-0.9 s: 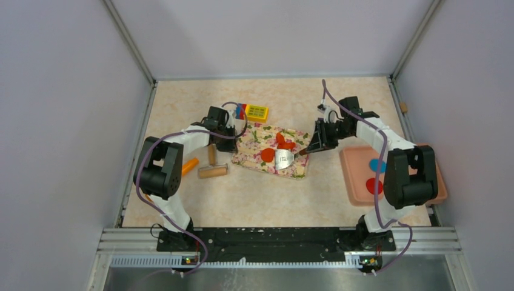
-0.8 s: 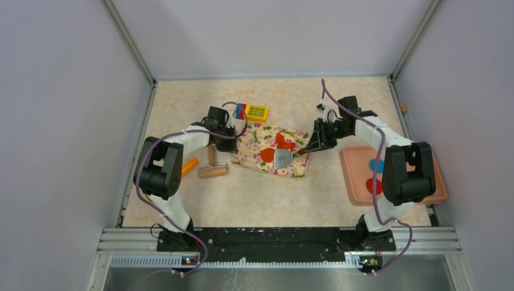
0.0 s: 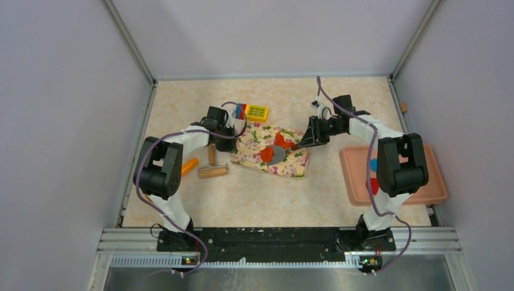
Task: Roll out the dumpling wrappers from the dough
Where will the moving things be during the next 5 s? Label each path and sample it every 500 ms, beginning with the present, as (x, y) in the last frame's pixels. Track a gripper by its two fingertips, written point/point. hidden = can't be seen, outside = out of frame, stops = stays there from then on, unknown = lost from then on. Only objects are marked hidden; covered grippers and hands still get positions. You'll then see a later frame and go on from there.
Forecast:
metal spatula with wooden handle: (285, 151) (283, 147) (303, 138) (348, 136) (376, 151) (378, 157) (376, 161) (377, 159) (377, 158) (374, 156) (370, 153)
flat orange dough disc: (267, 154) (264, 150) (285, 139) (329, 134) (356, 149) (360, 156) (359, 161) (360, 162) (361, 163) (359, 163) (355, 159)
robot's left gripper: (236, 151)/(237, 151) (235, 151)/(235, 151) (233, 130)/(241, 131) (241, 121)/(249, 122) (242, 120)/(249, 121) (241, 125)/(248, 125) stops
robot's right gripper: (299, 146)/(302, 146) (297, 140)/(299, 140) (314, 133)/(317, 133) (375, 134)/(378, 136) (395, 148)/(400, 150) (397, 153)/(401, 156) (395, 158)/(400, 160) (392, 156)/(396, 158) (393, 149)/(398, 150) (384, 148)/(390, 148) (380, 140)/(386, 139)

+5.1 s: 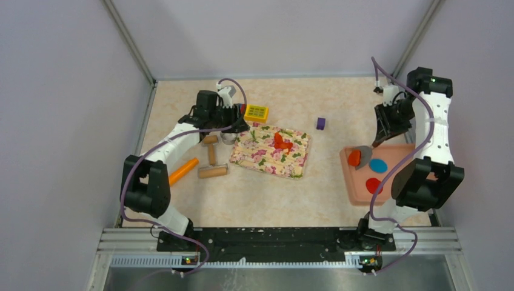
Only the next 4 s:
metal spatula with wooden handle: (369, 152) (368, 156) (367, 154) (360, 138) (341, 123) (299, 159) (281, 181) (276, 187) (275, 187)
robot's left gripper: (242, 127)/(249, 128) (241, 128)/(249, 128) (241, 128)/(249, 128) (241, 128)/(249, 128) (238, 125)/(246, 126) (222, 121)/(233, 124) (213, 127)/(225, 128) (215, 132)/(227, 133) (206, 124)/(226, 129)
robot's right gripper: (378, 140)/(384, 139) (376, 146)/(382, 144) (370, 146)/(375, 141) (372, 132)/(377, 128) (352, 114)/(357, 110) (317, 151)/(319, 149) (293, 177)/(295, 176) (291, 177)/(298, 173) (308, 135)/(322, 125)

